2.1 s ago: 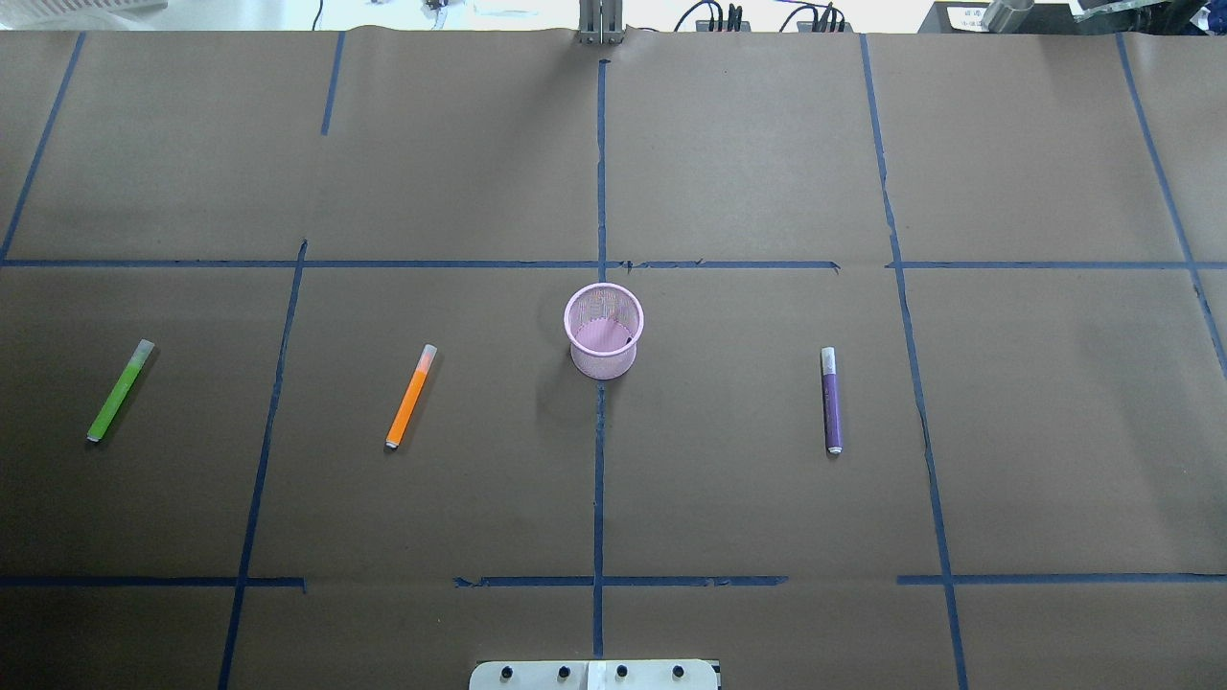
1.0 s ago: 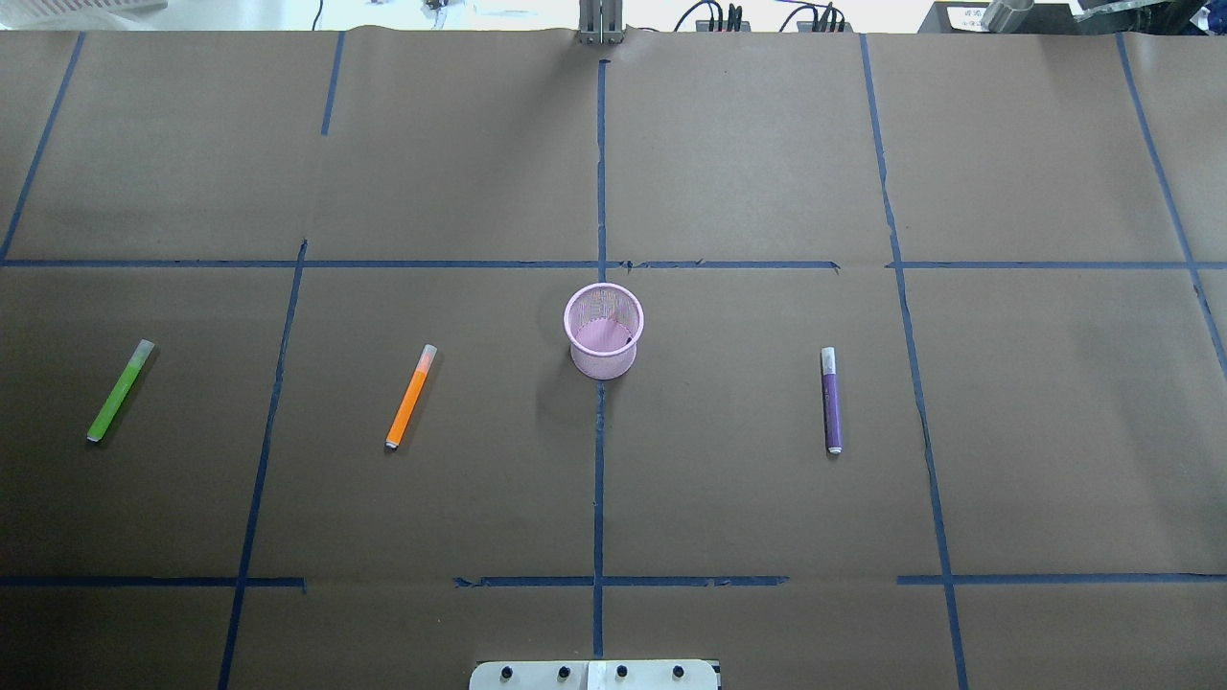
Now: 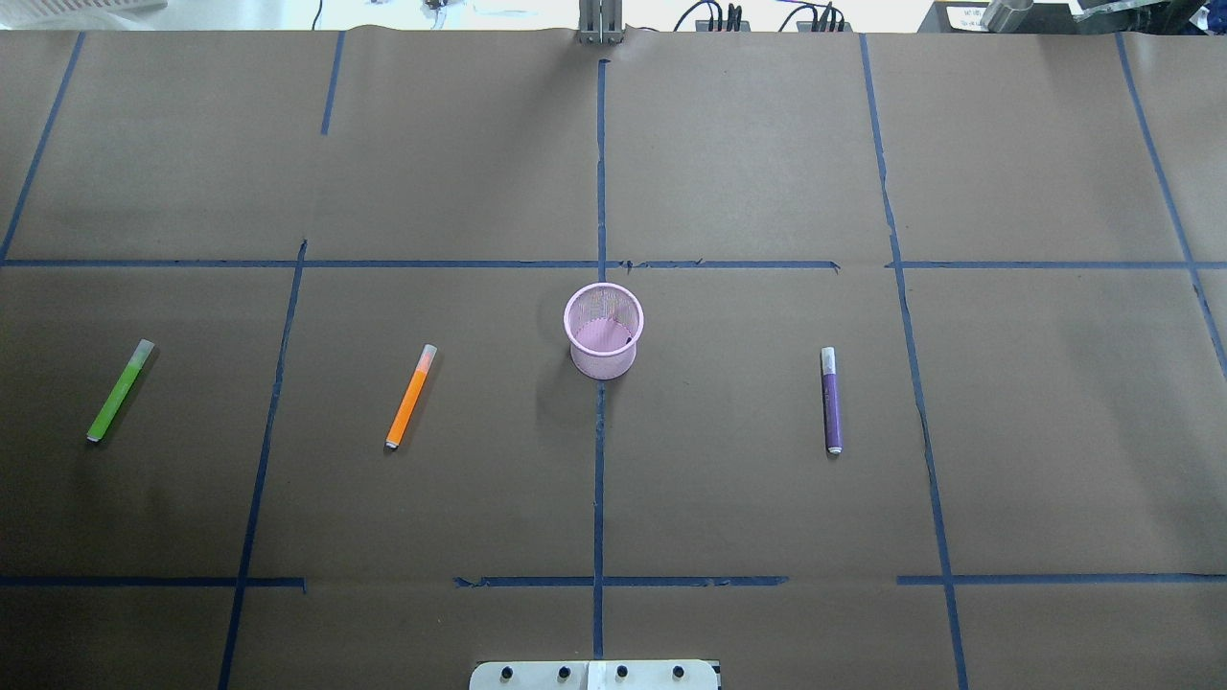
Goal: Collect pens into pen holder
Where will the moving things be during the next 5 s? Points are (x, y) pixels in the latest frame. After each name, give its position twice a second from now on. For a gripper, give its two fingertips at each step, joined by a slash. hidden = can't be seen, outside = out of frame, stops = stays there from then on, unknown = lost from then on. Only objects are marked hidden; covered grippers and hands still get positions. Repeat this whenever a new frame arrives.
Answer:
green pen: (121, 391) (121, 391) (121, 391) (121, 391) (121, 391) (121, 391) (121, 391) (120, 391) (119, 391) (122, 388) (136, 364)
robot's left gripper: outside (62, 322)/(116, 346) (103, 344)/(155, 366) (109, 358)/(154, 376) (112, 360)/(154, 377) (109, 356)/(148, 371) (115, 353)/(153, 368) (121, 355)/(150, 367) (131, 364)/(147, 371) (134, 368)/(149, 374) (147, 354)/(158, 359)

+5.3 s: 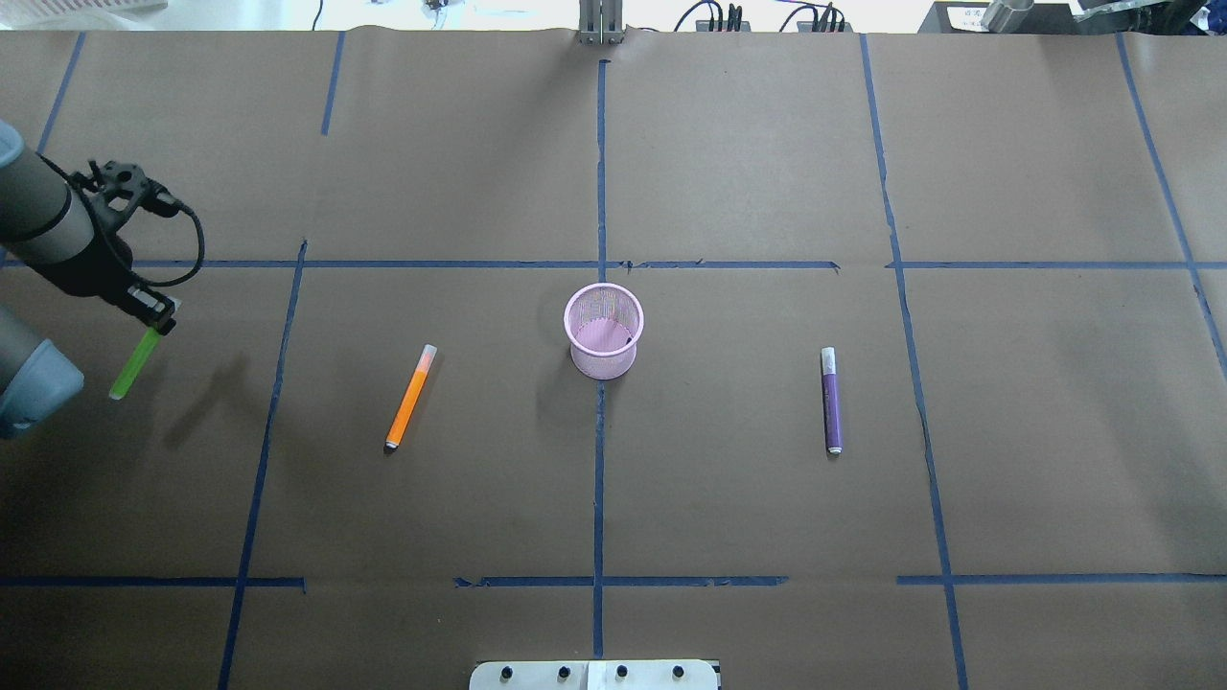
green pen: (144, 349) (241, 265) (346, 260) (451, 256) (557, 253) (591, 276) (617, 301) (612, 310) (600, 317) stops
robot's left gripper: (169, 314)/(180, 320) (255, 240)/(265, 247) (374, 203)/(384, 212) (498, 182)/(509, 193) (567, 215)/(581, 223) (611, 230)/(626, 237) (609, 236)/(637, 249) (573, 214)/(630, 240) (464, 190)/(517, 214) (387, 192)/(451, 217) (379, 195)/(443, 221)

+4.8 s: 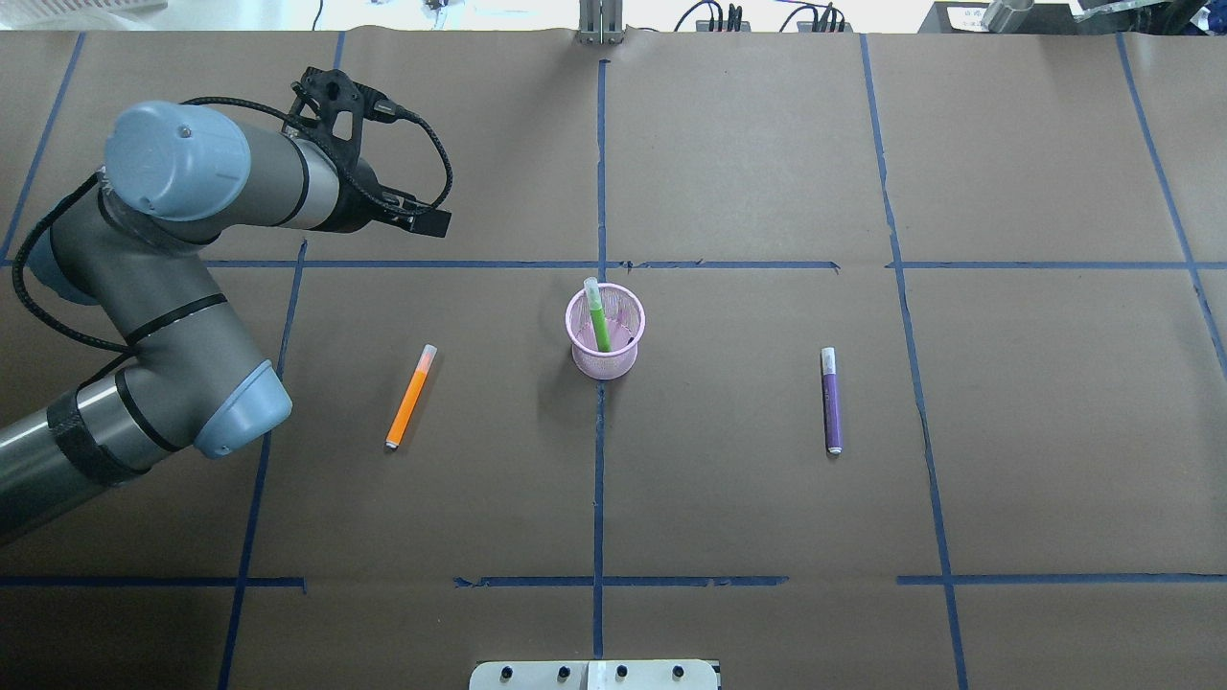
robot's right gripper: outside outside outside outside outside outside outside outside outside outside (1103, 271)/(1115, 269)

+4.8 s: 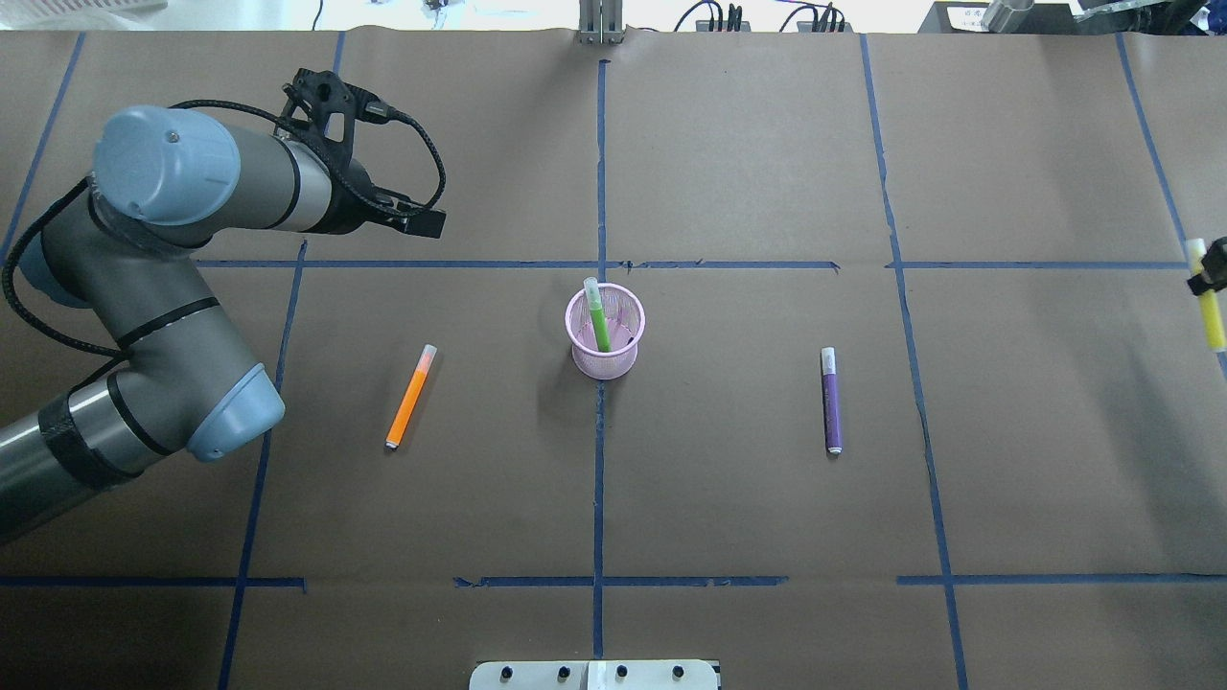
yellow pen: (1206, 295) (969, 273) (770, 260) (679, 267) (640, 266) (610, 255) (606, 261) hidden hidden (604, 316) (604, 316)
robot's left gripper: (376, 195)/(440, 220) (375, 196)/(440, 221) (376, 197)/(440, 222) (377, 198)/(441, 223) (378, 199)/(442, 224) (377, 198)/(442, 223) (378, 198)/(442, 223) (377, 199)/(442, 223) (376, 215)/(440, 236) (363, 263)/(430, 281) (380, 323)/(446, 345)
robot's right gripper: (1187, 289)/(1199, 287) (972, 253)/(985, 251) (748, 251)/(762, 250) (657, 265)/(673, 265) (626, 258)/(641, 261) (604, 244)/(619, 248) (601, 257)/(615, 260) (600, 264)/(625, 270) (578, 257)/(653, 275) (608, 248)/(685, 268) (677, 201)/(754, 225)

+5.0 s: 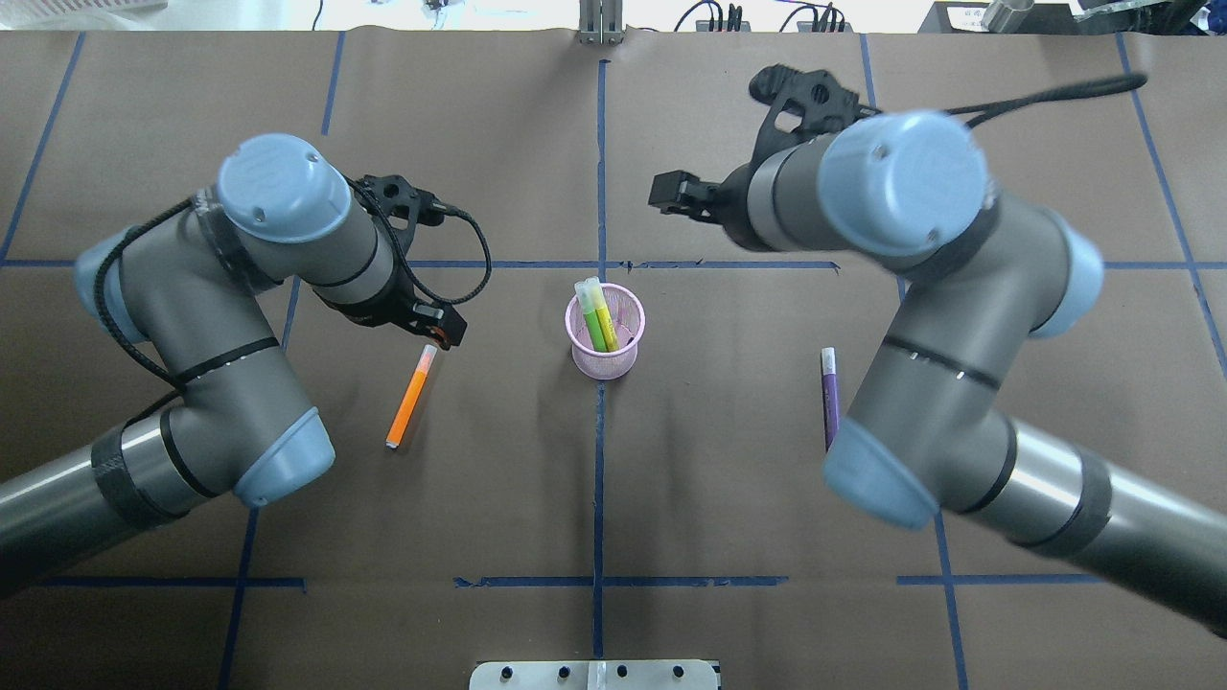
orange pen: (410, 397) (410, 397) (410, 397) (410, 397) (410, 397) (410, 397) (410, 397) (408, 397) (411, 392) (450, 353) (516, 303)
robot's left gripper: (378, 319)/(445, 340) (379, 342)/(435, 379) (394, 347)/(442, 383) (400, 363)/(442, 388) (398, 371)/(439, 395) (402, 374)/(437, 394) (403, 374)/(437, 393) (404, 377)/(433, 393) (414, 379)/(426, 386) (455, 337)/(466, 342) (532, 254)/(545, 256)
robot's right gripper: (670, 206)/(747, 229) (725, 181)/(804, 205) stops

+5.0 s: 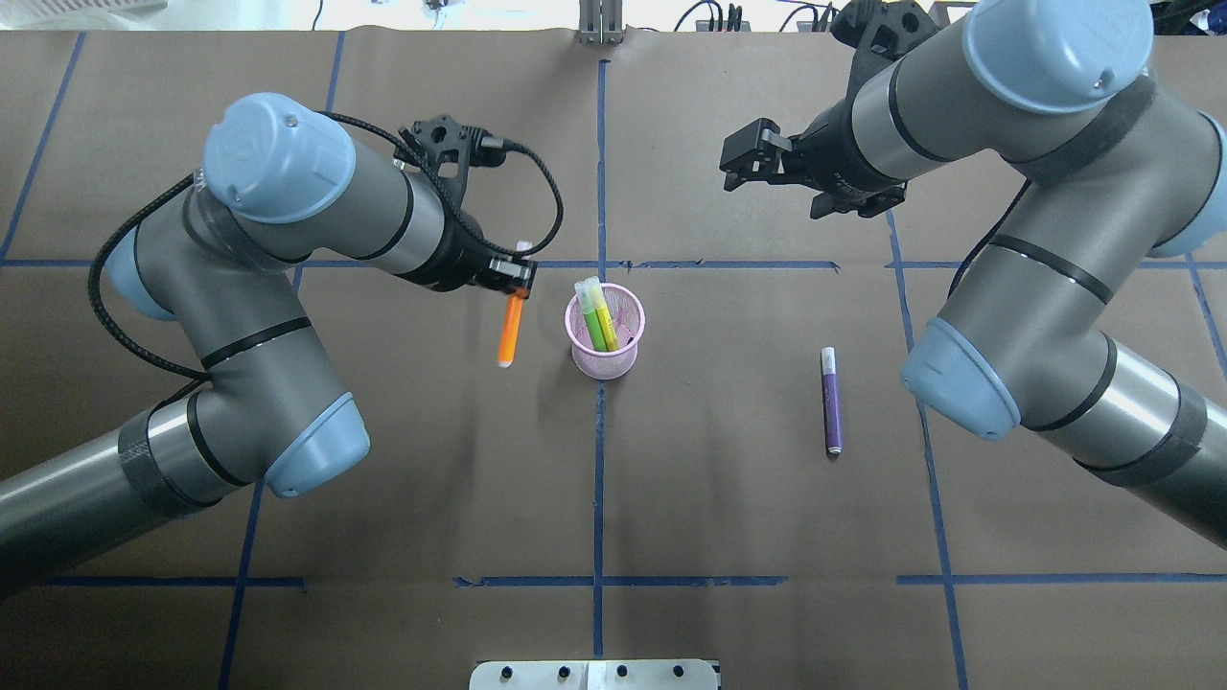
orange pen: (514, 305) (543, 285) (571, 266) (598, 262) (618, 305) (627, 324) stops
robot's left gripper: (529, 262)/(542, 264) (575, 227)/(589, 229) (587, 234)/(601, 236) (576, 235)/(610, 239) (554, 233)/(627, 241) (540, 212)/(613, 218) (482, 238)/(550, 245) (454, 253)/(521, 260) stops
robot's right gripper: (730, 185)/(809, 210) (726, 192)/(804, 216) (728, 196)/(806, 220) (729, 198)/(807, 222) (734, 210)/(812, 231) (706, 254)/(782, 274) (723, 310)/(798, 327) (789, 345)/(863, 353) (808, 355)/(875, 362) (803, 370)/(858, 377) (804, 388)/(852, 395)

